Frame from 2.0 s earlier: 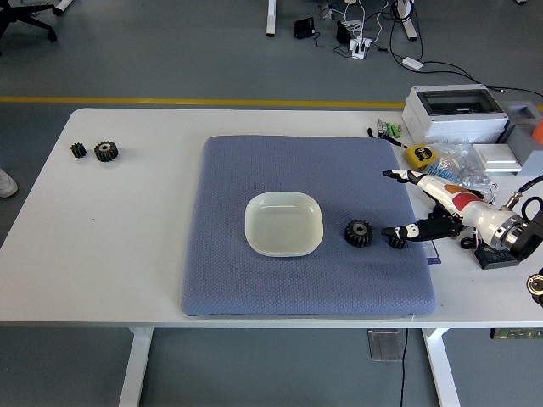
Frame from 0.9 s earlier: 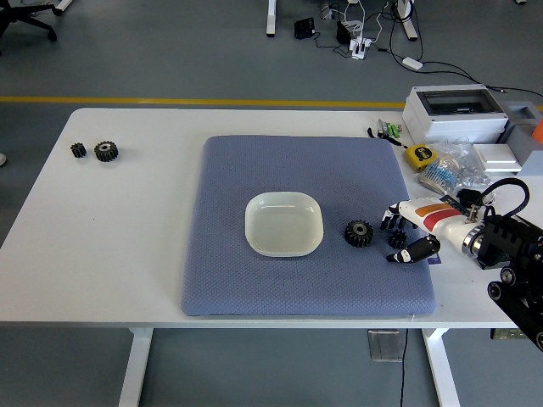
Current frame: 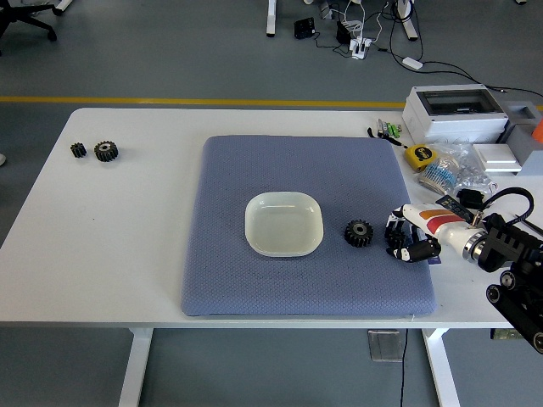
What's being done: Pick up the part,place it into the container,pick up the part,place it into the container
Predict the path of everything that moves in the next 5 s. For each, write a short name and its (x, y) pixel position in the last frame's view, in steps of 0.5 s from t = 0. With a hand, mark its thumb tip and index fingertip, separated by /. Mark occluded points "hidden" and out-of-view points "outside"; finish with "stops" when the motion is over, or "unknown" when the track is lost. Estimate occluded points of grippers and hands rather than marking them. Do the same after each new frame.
small black gear: (395, 238) (397, 242) (393, 235) (343, 211) (294, 225) (269, 235) (261, 238) stops
white and black robot hand: (388, 250)/(387, 236) (386, 253)/(386, 234) (381, 245)/(380, 225) (332, 221)/(331, 201) (285, 237)/(282, 217) (273, 241)/(267, 204) (304, 220)/(293, 169) (359, 242)/(344, 199) (361, 254)/(345, 215) (356, 250)/(348, 221) (353, 246)/(347, 221)

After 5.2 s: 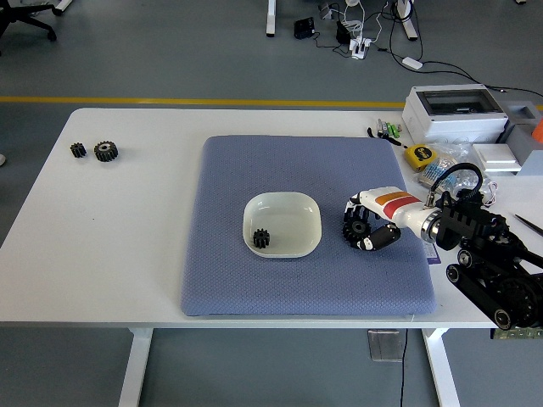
large black gear: (356, 230) (344, 207) (298, 208) (280, 219) (276, 228) (270, 237) stops
white and black robot hand: (352, 245)/(346, 220) (339, 224)/(332, 198) (295, 225)/(285, 199) (278, 236)/(268, 210) (283, 227)/(270, 189) (293, 206)/(276, 146) (327, 149)/(335, 92) (438, 129)/(421, 100) (436, 128)/(421, 98) (443, 115)/(431, 83) (453, 124)/(452, 94)

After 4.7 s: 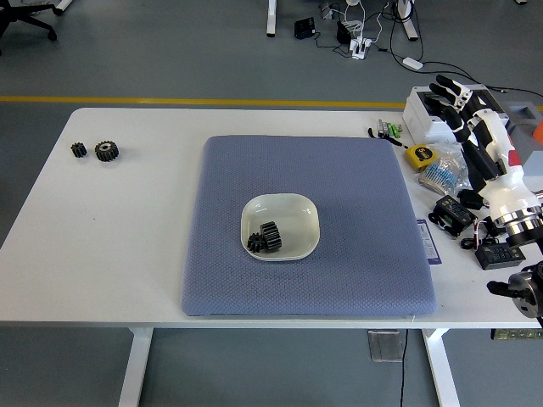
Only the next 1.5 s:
white and black robot hand: (446, 111)/(437, 77) (463, 133)/(466, 106) (494, 157)/(503, 133) (495, 176)/(511, 152)

